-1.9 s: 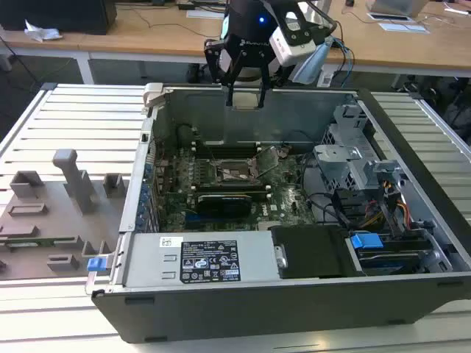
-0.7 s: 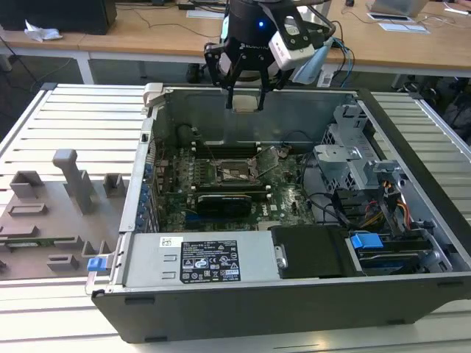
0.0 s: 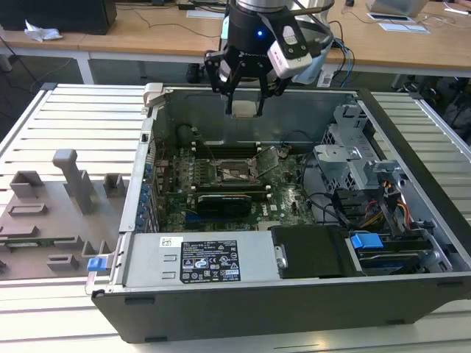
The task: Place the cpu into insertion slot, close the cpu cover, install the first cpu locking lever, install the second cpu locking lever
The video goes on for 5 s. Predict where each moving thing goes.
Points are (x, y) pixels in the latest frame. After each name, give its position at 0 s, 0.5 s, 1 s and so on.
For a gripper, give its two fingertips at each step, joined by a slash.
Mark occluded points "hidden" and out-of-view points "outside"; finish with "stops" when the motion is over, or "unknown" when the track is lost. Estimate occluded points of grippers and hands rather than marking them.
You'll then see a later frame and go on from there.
silver CPU chip: (244, 110) (244, 110) (244, 112) (244, 113) (244, 115) (243, 117) (243, 119) (243, 122) (242, 124) (242, 127) (242, 129)
gripper: (256, 113)/(231, 112) (256, 115)/(231, 114) (256, 116)/(231, 115) (256, 118)/(231, 116) (256, 119)/(231, 118) (255, 121)/(230, 120) (255, 123)/(230, 122) (255, 125)/(230, 124) (254, 128)/(230, 127) (254, 130)/(230, 129) (254, 133)/(230, 132)

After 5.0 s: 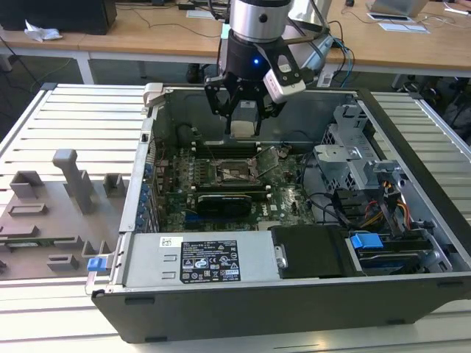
silver CPU chip: (242, 129) (242, 131) (242, 133) (241, 134) (241, 135) (241, 137) (241, 138) (241, 140) (241, 142) stops
gripper: (254, 133)/(230, 132) (254, 135)/(230, 134) (254, 136)/(230, 136) (254, 138)/(230, 137) (253, 139)/(230, 138) (253, 140)/(229, 139) (253, 142)/(229, 141) (253, 143)/(229, 142) (252, 145)/(229, 144) stops

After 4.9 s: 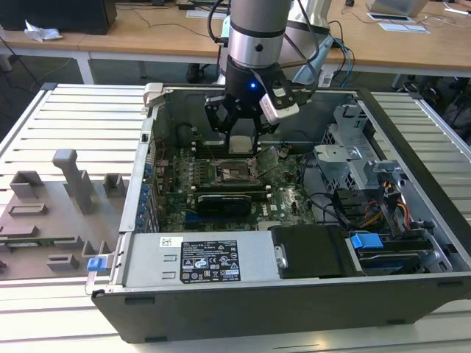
silver CPU chip: (241, 145) (241, 146) (240, 147) (240, 149) (240, 150) (240, 151) (239, 153) (239, 154) stops
gripper: (252, 148)/(229, 147) (252, 149)/(229, 149) (252, 151)/(229, 150) (251, 152)/(229, 151) (251, 153)/(229, 153) (251, 155)/(228, 154) (251, 156)/(228, 156) (251, 157)/(228, 157) stops

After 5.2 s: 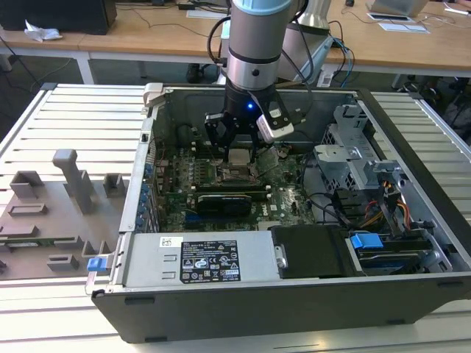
gripper: (250, 161)/(228, 160) (250, 162)/(228, 161) (251, 163)/(228, 161) (251, 164)/(229, 161) (251, 165)/(229, 162) (251, 166)/(229, 162) (251, 167)/(229, 162) stops

